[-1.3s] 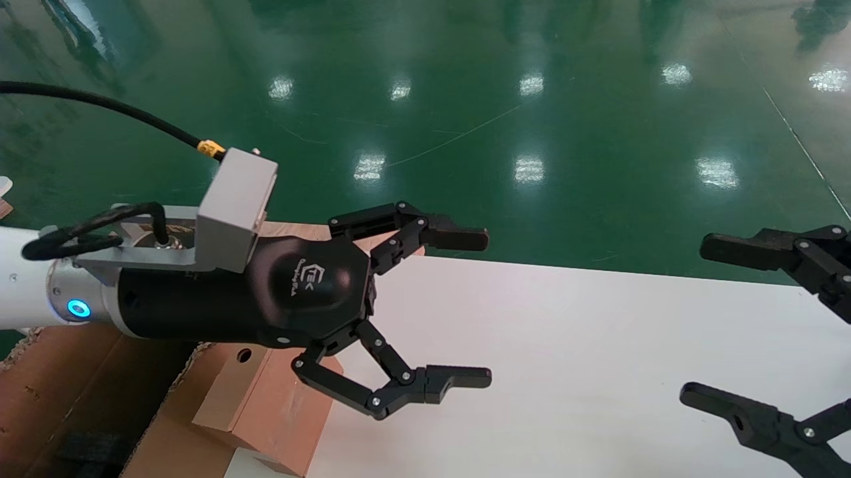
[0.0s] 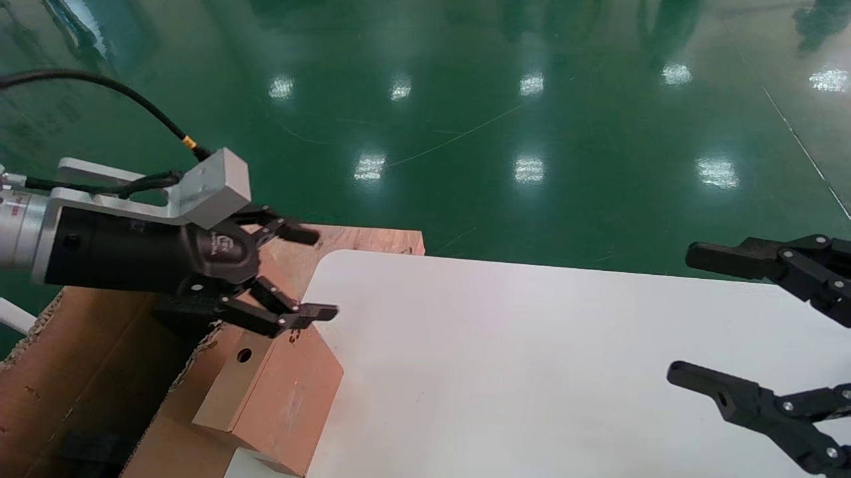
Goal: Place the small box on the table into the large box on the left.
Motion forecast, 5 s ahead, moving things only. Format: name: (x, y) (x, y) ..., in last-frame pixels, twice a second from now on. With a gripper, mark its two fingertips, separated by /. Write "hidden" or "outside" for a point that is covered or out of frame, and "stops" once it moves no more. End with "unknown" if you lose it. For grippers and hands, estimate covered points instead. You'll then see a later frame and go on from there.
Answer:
small cardboard box: (270, 385) (270, 385) (270, 385) (270, 385) (270, 385) (270, 385) (270, 385) (270, 386) (271, 382) (277, 203) (107, 89)
left gripper: (336, 312)/(318, 238) (324, 318)/(300, 250) (311, 323)/(282, 262) (296, 337)/(263, 281) (275, 381)/(244, 328) (272, 395)/(241, 342) (274, 395)/(242, 343) (273, 387)/(244, 347) (273, 369)/(247, 341) (263, 195)/(238, 168) (68, 70)/(47, 50)
right gripper: (687, 255)/(669, 372) (680, 271)/(667, 350) (673, 286)/(665, 328) (668, 299)/(664, 311) (668, 299)/(664, 311) (668, 299)/(664, 311) (666, 292)/(661, 316) (677, 273)/(665, 344) (691, 252)/(672, 376) (701, 247)/(680, 389) (703, 246)/(682, 392)

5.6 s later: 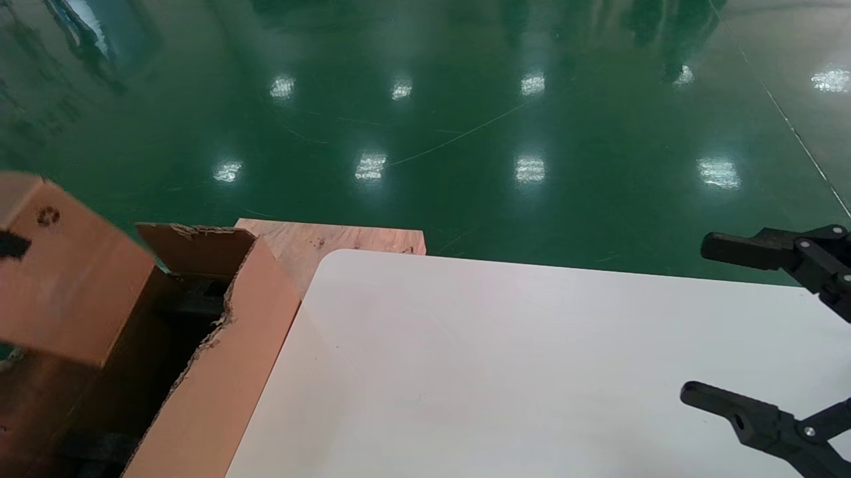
small cardboard box: (53, 271) (42, 321) (44, 355) (59, 361) (78, 355) (114, 328) (107, 320) (85, 336) (70, 354) (71, 360) (85, 359)
left gripper: (28, 247)/(1, 226) (24, 298)/(1, 277) (33, 334)/(11, 312) (58, 338)/(34, 315) (85, 325)/(61, 302) (123, 301)/(98, 279) (117, 294)/(93, 273) (96, 312)/(72, 291) (72, 332)/(48, 313) (57, 344)/(27, 323) (54, 351)/(17, 325)

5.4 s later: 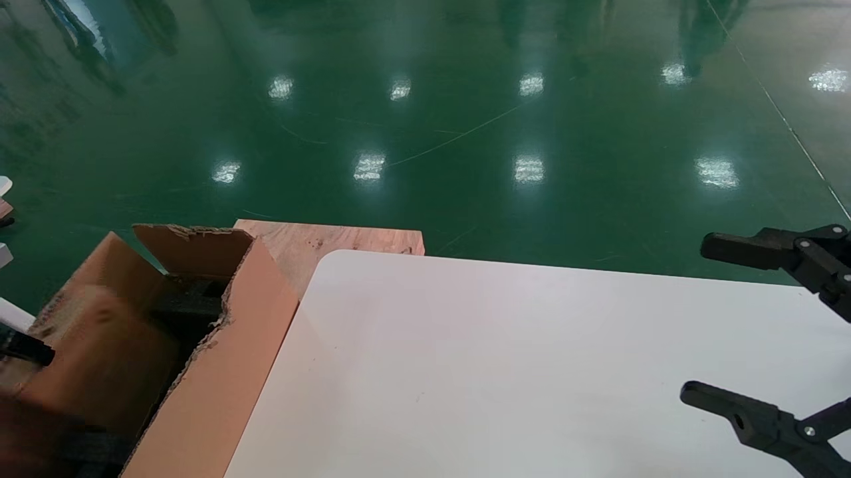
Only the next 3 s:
small cardboard box: (96, 358) (158, 390) stops
left gripper: (52, 357)/(9, 327) (73, 341)/(21, 312) (168, 256)/(117, 226) (253, 261)/(210, 220) (360, 297)/(330, 246) (449, 340)/(429, 270) (500, 368)/(489, 267)

